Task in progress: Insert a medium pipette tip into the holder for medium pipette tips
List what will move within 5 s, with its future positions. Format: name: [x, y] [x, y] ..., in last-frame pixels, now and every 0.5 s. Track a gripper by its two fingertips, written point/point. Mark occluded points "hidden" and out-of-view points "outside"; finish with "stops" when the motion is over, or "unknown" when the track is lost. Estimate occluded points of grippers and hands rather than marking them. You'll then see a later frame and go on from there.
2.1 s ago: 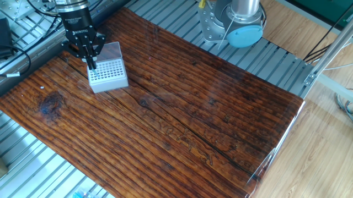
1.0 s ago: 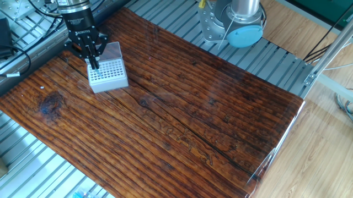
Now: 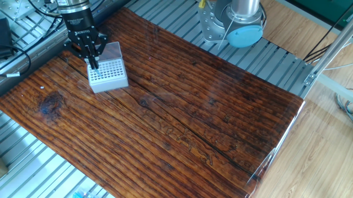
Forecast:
gripper: [97, 69]/[96, 69] [97, 69]/[97, 69] [99, 70]/[98, 70] [99, 70]/[98, 70] [99, 68]/[94, 69] [102, 66]/[90, 69] [100, 65]/[88, 67] [101, 68]/[94, 67] [101, 70]/[97, 69] [95, 66]/[94, 66] [93, 65]/[92, 65]

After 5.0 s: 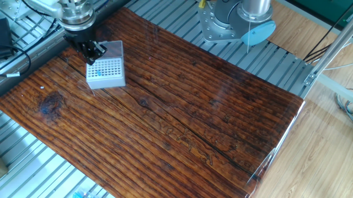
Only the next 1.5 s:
gripper: [93, 65]/[92, 64] [95, 70]/[95, 70] [115, 84]/[115, 84] [141, 89]/[141, 88]

